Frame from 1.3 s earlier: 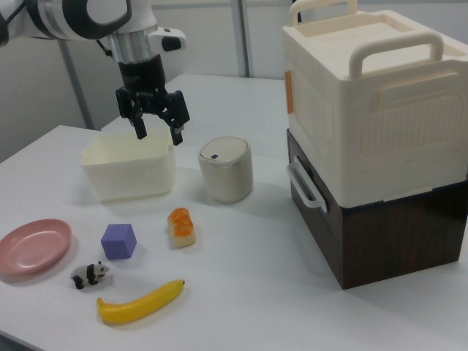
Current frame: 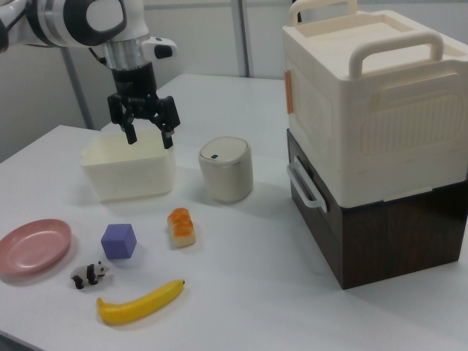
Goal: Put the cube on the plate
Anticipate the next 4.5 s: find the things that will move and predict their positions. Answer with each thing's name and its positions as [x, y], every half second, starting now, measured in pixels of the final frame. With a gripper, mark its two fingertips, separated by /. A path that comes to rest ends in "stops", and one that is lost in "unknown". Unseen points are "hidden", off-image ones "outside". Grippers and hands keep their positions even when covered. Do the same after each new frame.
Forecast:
purple cube: [118, 241] [118, 241] [118, 241] [118, 241] [118, 241] [113, 241] [72, 237] [32, 233] [28, 233] [27, 234]
gripper: [169, 147]/[136, 143] [148, 157]/[114, 155] [133, 185]/[99, 184] [128, 202]/[94, 202] [131, 225]/[98, 226] [128, 236]/[109, 237] [82, 214]/[62, 217] [44, 215]/[17, 222] [81, 179]/[50, 182] [160, 144]/[136, 139]

